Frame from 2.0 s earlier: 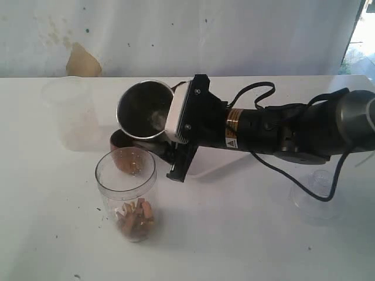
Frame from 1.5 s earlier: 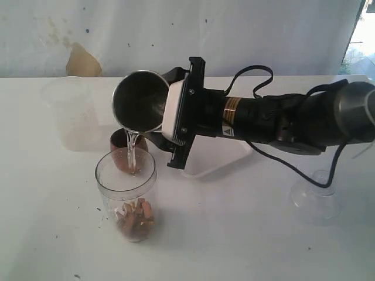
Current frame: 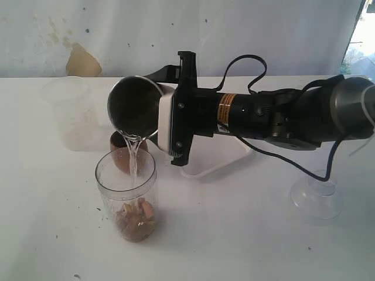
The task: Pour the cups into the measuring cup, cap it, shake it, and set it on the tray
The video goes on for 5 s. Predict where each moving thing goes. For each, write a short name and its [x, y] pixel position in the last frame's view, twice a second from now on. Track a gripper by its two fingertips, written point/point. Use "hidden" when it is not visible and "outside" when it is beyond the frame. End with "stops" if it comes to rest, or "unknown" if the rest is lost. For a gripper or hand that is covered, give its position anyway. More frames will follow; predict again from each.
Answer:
steel cup: [148, 107] [148, 107] [148, 107] [148, 106] [149, 92] [190, 64] [244, 68] [269, 91] [263, 104] [264, 108] [264, 109]
robot's right gripper: [136, 127]/[138, 81] [138, 127]/[136, 81] [139, 125]/[135, 80] [141, 122]/[134, 79] [135, 121]/[139, 74] [159, 72]/[191, 51] [243, 54]/[276, 48] [245, 98]/[273, 93] [242, 103]/[269, 98] [239, 107]/[272, 100] [239, 106]/[272, 100]

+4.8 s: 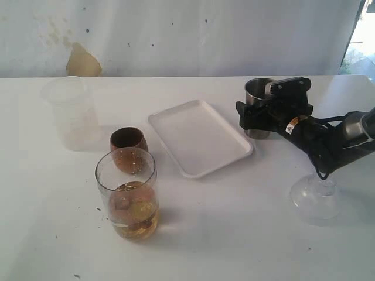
clear domed strainer lid: [316, 197] [316, 197] [316, 197] [316, 197] [316, 197] [316, 197] [316, 197] [316, 197] [316, 197] [300, 180] [279, 158]
robot's right gripper: [239, 106]/[272, 100] [239, 106]/[272, 99] [238, 114]/[275, 104] [243, 123]/[282, 113] [271, 112]/[318, 101] [318, 154]/outside [309, 179]/[370, 177] [294, 183]/[344, 181] [299, 182]/[340, 180] [306, 184]/[332, 182] [296, 168]/[323, 167]

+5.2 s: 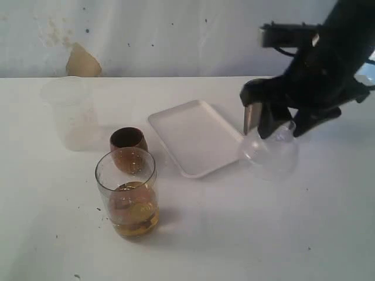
clear domed strainer lid: [271, 150] [139, 150] [129, 156] [128, 157] stops
robot's right gripper: [260, 134]/[290, 132] [124, 137]/[160, 133] [112, 143]/[148, 138] [114, 144]/[149, 138] [113, 144]/[154, 136] [109, 145]/[154, 137] [104, 139]/[144, 134] [93, 126]/[130, 121] [112, 128]/[112, 128] [115, 139]/[115, 139] [113, 141]/[113, 141]

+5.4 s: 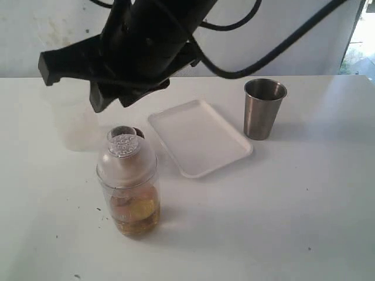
clear shaker measuring cup: [130, 194] [130, 194] [130, 194] [130, 194] [129, 194] [124, 194] [123, 193] [122, 191] [119, 169] [107, 133] [97, 103]
clear domed strainer lid: [127, 159] [127, 159] [127, 159] [127, 159] [126, 159] [119, 158] [116, 157] [115, 155] [110, 126] [95, 78] [83, 36]
robot's right gripper: [91, 106]/[118, 101] [53, 104]/[135, 80] [75, 143]/[151, 105] [121, 219]/[178, 168] [112, 228]/[166, 180] [90, 216]/[143, 174] [82, 216]/[133, 175] [91, 204]/[136, 173] [92, 204]/[136, 173] [54, 121]/[111, 99] [63, 98]/[122, 79]

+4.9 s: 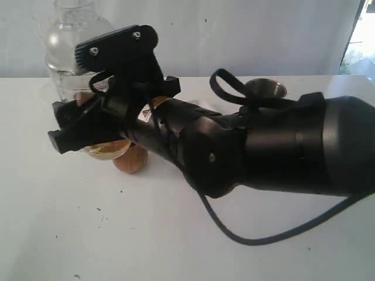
clear shaker measuring cup: [94, 105] [110, 91] [126, 77] [142, 63] [150, 65] [151, 58] [142, 40] [151, 28] [151, 27] [149, 26] [147, 26]
clear domed strainer lid: [80, 37] [96, 31] [111, 25] [127, 19] [136, 23] [142, 25] hidden hidden hidden hidden hidden
robot's left gripper: outside outside outside outside outside outside outside outside outside outside [25, 84]/[60, 75]
robot's right gripper: [58, 107]/[117, 84] [91, 71]/[147, 58] [121, 50]/[166, 36] [123, 63]/[160, 44] [163, 62]/[197, 40] [132, 68]/[170, 51] [120, 31]/[167, 29] [127, 15]/[178, 13] [126, 14]/[178, 11] [123, 13]/[175, 10] [118, 13]/[171, 10]

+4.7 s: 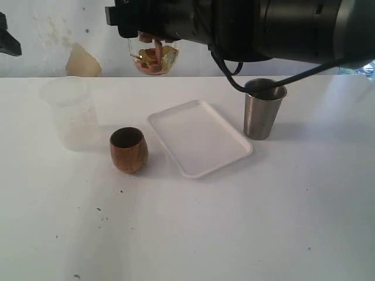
clear shaker measuring cup: [148, 26] [147, 26] [147, 26] [153, 27] [167, 30] [175, 24] [205, 50] [198, 71] [190, 101] [178, 102] [179, 96]
clear domed strainer lid: hidden hidden hidden hidden hidden hidden hidden [173, 18] [156, 59] [135, 81] [129, 90]
translucent plastic tub: [71, 114] [71, 114] [64, 110] [59, 119] [89, 164] [101, 178] [105, 178] stops
robot's left gripper: outside/[29, 49] [31, 92]/[64, 85] [72, 102]/[85, 101] [37, 73]/[44, 73] [85, 153]/[92, 155] [83, 150]/[128, 161] [55, 87]/[102, 107] [63, 94]/[66, 95] outside stops
robot's right gripper: [121, 13]/[174, 10] [118, 13]/[171, 10] [118, 15]/[171, 9] [118, 15]/[171, 10] [143, 26]/[196, 21] [148, 9]/[203, 4] [177, 44]/[230, 25] [166, 72]/[214, 40] [177, 119]/[212, 83] [171, 121]/[194, 77] [170, 120]/[185, 74]

